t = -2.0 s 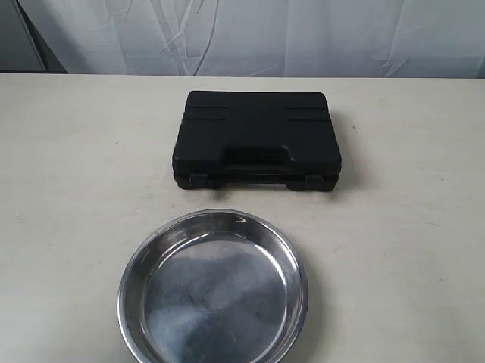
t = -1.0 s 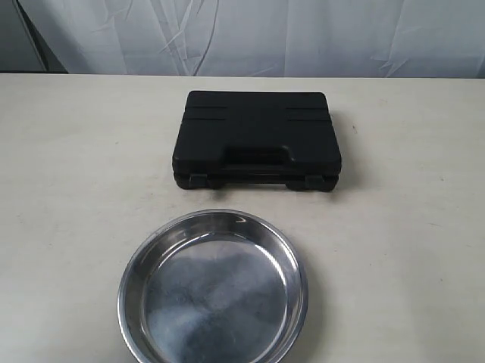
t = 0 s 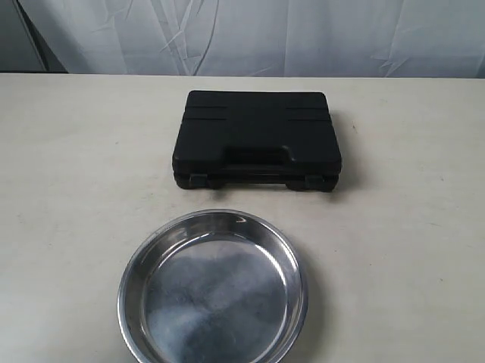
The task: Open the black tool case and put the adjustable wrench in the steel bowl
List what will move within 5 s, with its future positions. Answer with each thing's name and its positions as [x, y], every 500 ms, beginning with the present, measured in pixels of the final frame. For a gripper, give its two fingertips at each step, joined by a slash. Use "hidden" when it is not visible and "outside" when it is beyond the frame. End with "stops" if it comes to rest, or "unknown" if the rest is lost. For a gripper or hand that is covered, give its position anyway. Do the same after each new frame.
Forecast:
black tool case: [257, 141] [257, 141] [257, 141] [256, 141] [254, 141] [252, 141] [249, 147] [245, 140] [242, 124] [256, 120] [283, 111]
adjustable wrench with black handle: hidden hidden hidden hidden hidden hidden hidden [254, 146] [252, 147] [264, 147] [284, 144]
long yellow-handled screwdriver: hidden hidden hidden hidden hidden hidden hidden [292, 148] [287, 150] [297, 152] [314, 150]
robot's right gripper: outside [274, 158]/[278, 136] [255, 181]/[257, 158] [254, 189]/[255, 169] [252, 183]/[253, 172] [246, 162]/[247, 148] [243, 182]/[245, 172] [235, 93]/[237, 82] [234, 64]/[235, 54] [255, 51]/[257, 41] [279, 31]/[282, 20]

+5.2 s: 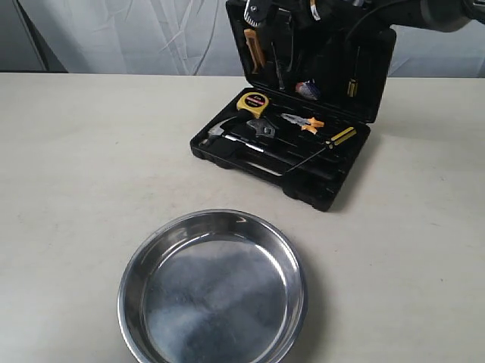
black tool case: [296, 107] [289, 107] [275, 116] [282, 119] [304, 125] [296, 145] [296, 145] [296, 145] [296, 145] [296, 146] [299, 148]
adjustable wrench with black handle: [293, 142] [289, 138] [276, 148] [277, 160] [291, 162] [291, 162] [291, 162] [291, 162] [291, 162] [291, 162] [293, 165]
long yellow-handled screwdriver: [321, 150] [320, 143] [308, 156] [311, 168] [322, 171] stops
robot's right gripper: [299, 22]/[303, 11] [286, 31]/[288, 20] [268, 37]/[270, 26] [290, 16]/[293, 5] [302, 26]/outside [314, 80]/[315, 80] [317, 117]/[317, 116] [327, 140]/[335, 128] [326, 168]/[329, 151] [313, 185]/[307, 164] [309, 183]/[306, 174]

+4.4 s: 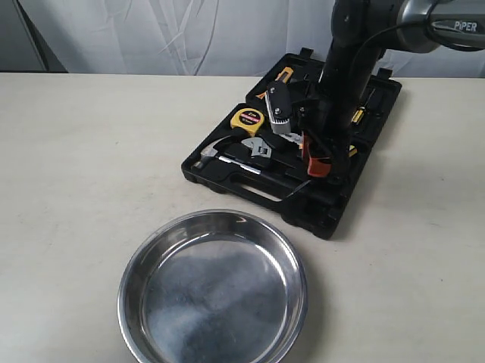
long yellow-handled screwdriver: [322, 171] [322, 171] [321, 167] [324, 147] [335, 126] [338, 126] stops
robot's right gripper: [313, 179]/[307, 158] [311, 189]/[306, 173] [306, 178]/[305, 175] [300, 150]/[300, 147] [320, 105]/[322, 103] [323, 106]/[324, 103] [318, 122]/[330, 106] [315, 78]/[316, 78] [274, 157]/[287, 141] [278, 162]/[290, 145] [278, 176]/[289, 162]

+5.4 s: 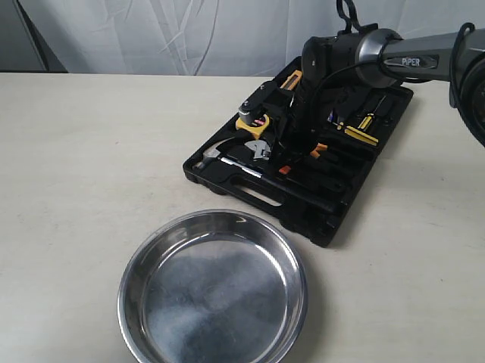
adjustable wrench with black handle: [294, 166] [293, 150] [280, 134] [260, 187] [239, 240] [222, 285] [220, 298] stops
robot's right gripper: [280, 174]/[287, 164] [278, 156]/[286, 146] [266, 141]/[274, 133] [213, 180]/[221, 170] [201, 271]/[210, 257] [199, 298]/[210, 283] [192, 274]/[201, 263] [385, 129]/[385, 129] [391, 127]/[392, 127] outside outside

